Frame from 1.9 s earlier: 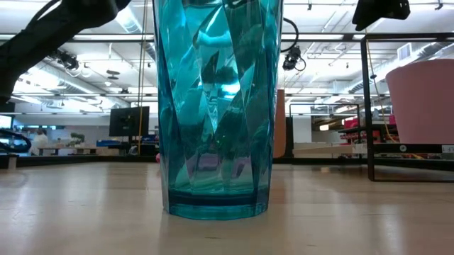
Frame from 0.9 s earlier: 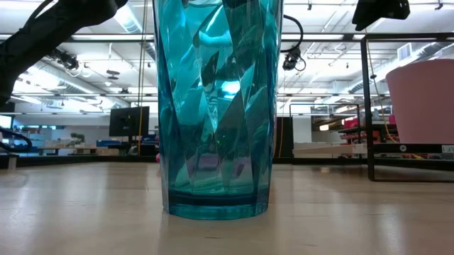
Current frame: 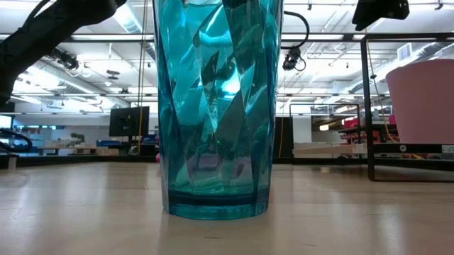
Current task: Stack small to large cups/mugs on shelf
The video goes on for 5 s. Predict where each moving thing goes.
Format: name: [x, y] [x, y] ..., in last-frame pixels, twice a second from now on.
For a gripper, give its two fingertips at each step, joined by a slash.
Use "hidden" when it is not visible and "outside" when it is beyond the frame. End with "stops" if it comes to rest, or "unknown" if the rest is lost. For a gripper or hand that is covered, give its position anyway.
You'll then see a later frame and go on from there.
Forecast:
robot's left gripper: [242, 100]/[242, 100] [240, 111]/[240, 111] [242, 112]/[243, 112] [241, 110]/[245, 106] [222, 79]/[228, 72] [205, 57]/[209, 54] [185, 73]/[191, 72] [196, 28]/[200, 23] outside outside outside
robot's right gripper: [356, 25]/[359, 31] [356, 25]/[358, 31] [356, 25]/[358, 31] [356, 25]/[358, 31] [333, 5]/[335, 14] [299, 22]/[301, 30] [278, 46]/[281, 53] [281, 39]/[283, 47] [284, 28]/[286, 37] [291, 16]/[292, 27] [295, 13]/[295, 24]

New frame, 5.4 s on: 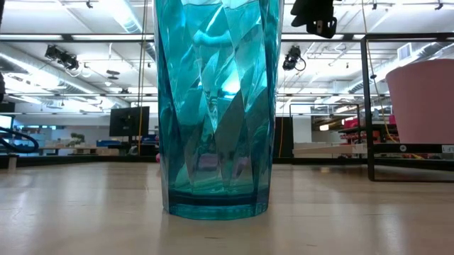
terracotta cup: hidden hidden hidden hidden hidden hidden hidden hidden hidden [253, 127] [256, 117]
robot's left gripper: outside outside outside outside outside outside [126, 64]/[127, 63] [119, 75]/[120, 74] stops
robot's right gripper: [295, 13]/[296, 24] [295, 13]/[296, 24] [295, 13]/[295, 24] [299, 8]/[299, 19] [300, 5]/[301, 17] [287, 14]/[289, 25] [273, 53]/[277, 61] [268, 91]/[272, 97] [263, 100]/[268, 106] [262, 110]/[266, 115] [264, 112]/[264, 113]

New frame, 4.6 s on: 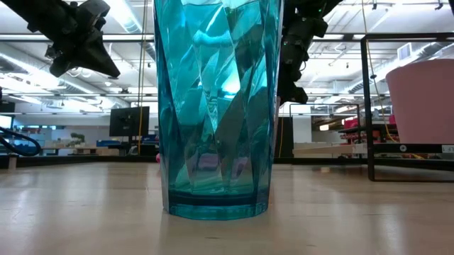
terracotta cup: [253, 127] [256, 114] [270, 82] [301, 76] [339, 94] [365, 108] [371, 112] stops
robot's right gripper: [262, 111]/[265, 114] [264, 110]/[264, 111] [266, 62]/[266, 62] [308, 51]/[309, 51] [357, 72]/[357, 72] [363, 96]/[363, 96] [371, 99]/[371, 99] [371, 100]/[372, 101] [369, 100]/[372, 101] [363, 83]/[366, 85] [333, 15]/[335, 22]

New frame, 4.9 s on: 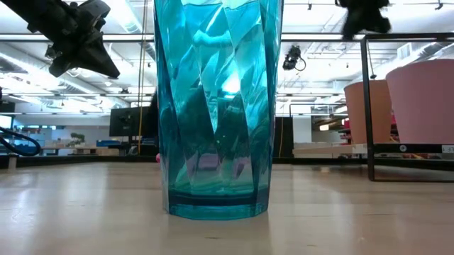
teal faceted tumbler: [218, 103] [218, 103] [218, 103] [218, 103] [218, 103] [232, 102] [254, 99] [273, 103] [286, 112] [289, 114] [289, 114]
robot's left gripper: [118, 76]/[119, 75] [119, 76]/[119, 75] [121, 76]/[121, 76] [83, 67]/[83, 64] [78, 40]/[77, 35] [174, 37]/[174, 32] [232, 87]/[234, 83] [258, 106]/[260, 104] [267, 117]/[267, 116] [266, 98]/[267, 97] [234, 107]/[235, 106]
robot's right gripper: [342, 36]/[345, 41] outside outside outside/[313, 3] outside outside outside/[301, 0] outside/[295, 12] [283, 32]/[282, 41] [300, 58]/[300, 65] [295, 53]/[295, 63]

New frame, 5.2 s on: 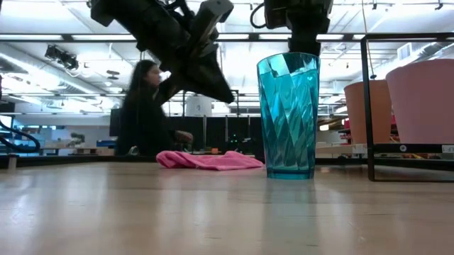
teal faceted tumbler: [289, 114] [289, 114] [289, 114] [291, 112] [293, 109] [295, 90] [288, 55] [301, 65] [318, 81] [335, 99] [339, 107]
robot's right gripper: [294, 60]/[295, 69] [291, 72]/[291, 80] [289, 84]/[290, 91] [290, 88]/[290, 93] [290, 91]/[290, 91] [292, 73]/[292, 73] [283, 36]/[283, 36] [303, 50]/[303, 50] [317, 64]/[317, 65] [335, 82]/[335, 82] [346, 92]/[347, 92]

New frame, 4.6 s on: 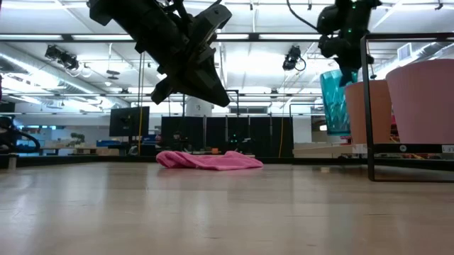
teal faceted tumbler: [338, 103] [339, 108] [339, 113] stops
robot's left gripper: [227, 104]/[228, 103] [227, 103]/[228, 103] [227, 103]/[227, 102] [227, 103]/[228, 102] [226, 103]/[228, 102] [227, 103]/[227, 102] [227, 103]/[228, 102] [252, 9]/[253, 8] outside outside outside
robot's right gripper: [341, 86]/[342, 86] [346, 94]/[346, 94] [344, 99]/[344, 99] [344, 100]/[345, 100] [344, 99]/[347, 100] [344, 96]/[348, 98] [350, 75]/[355, 77] outside outside outside outside

